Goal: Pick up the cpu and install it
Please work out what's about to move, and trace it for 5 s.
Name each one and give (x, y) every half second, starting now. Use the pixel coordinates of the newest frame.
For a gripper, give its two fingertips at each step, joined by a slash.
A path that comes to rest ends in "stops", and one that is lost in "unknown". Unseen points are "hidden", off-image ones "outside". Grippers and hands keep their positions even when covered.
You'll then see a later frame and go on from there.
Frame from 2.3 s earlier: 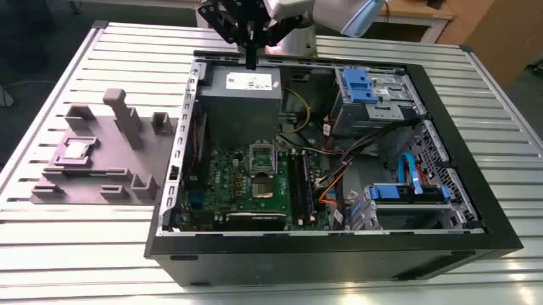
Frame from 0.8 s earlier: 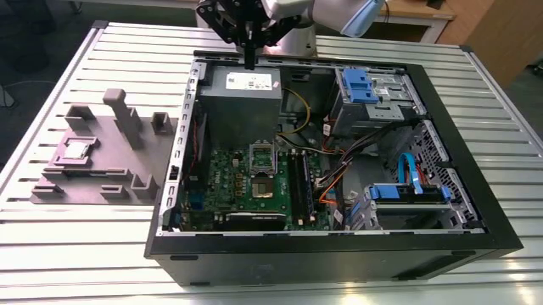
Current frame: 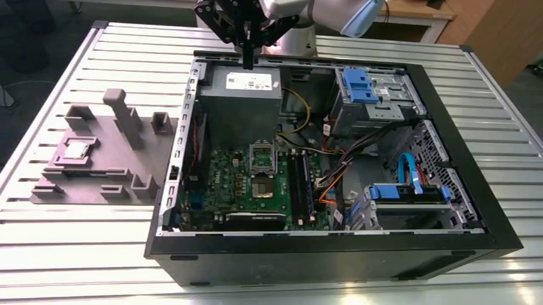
gripper: (249, 67)/(249, 67) (248, 67)/(247, 67) (247, 67)/(247, 67) (246, 67)/(246, 67) (245, 67)/(244, 67) (244, 67)/(243, 67) (243, 67)/(243, 67) (239, 67)/(239, 67) stops

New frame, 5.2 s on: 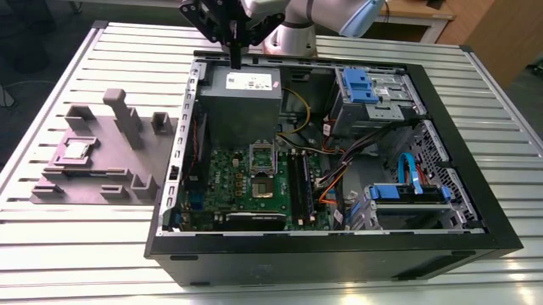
gripper: (237, 67)/(236, 67) (236, 67)/(235, 67) (235, 67)/(235, 67) (235, 67)/(234, 67) (234, 67)/(233, 67) (233, 67)/(233, 67) (230, 67)/(230, 67) (224, 67)/(224, 67) stops

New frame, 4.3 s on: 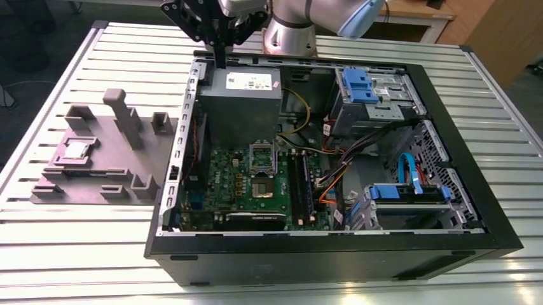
gripper: (222, 67)/(222, 67) (221, 67)/(221, 67) (221, 67)/(220, 67) (220, 67)/(219, 67) (216, 67)/(216, 67) (216, 67)/(215, 67) (215, 67)/(214, 67) (214, 67)/(214, 67) (214, 67)/(214, 67) (211, 67)/(211, 67) (207, 67)/(207, 67)

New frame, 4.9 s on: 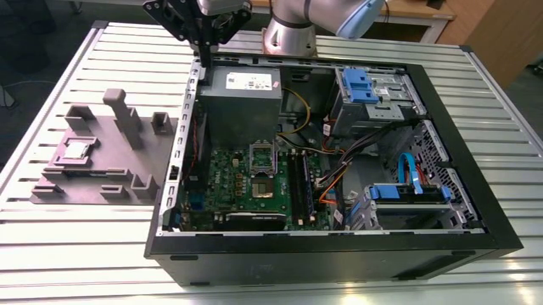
gripper: (208, 67)/(207, 67) (206, 67)/(205, 67) (204, 67)/(204, 67) (204, 67)/(203, 67) (203, 67)/(202, 67) (200, 67)/(199, 67) (198, 67)/(198, 67) (195, 67)/(195, 67) (191, 67)/(190, 67) (188, 67)/(188, 67) (186, 67)/(186, 67)

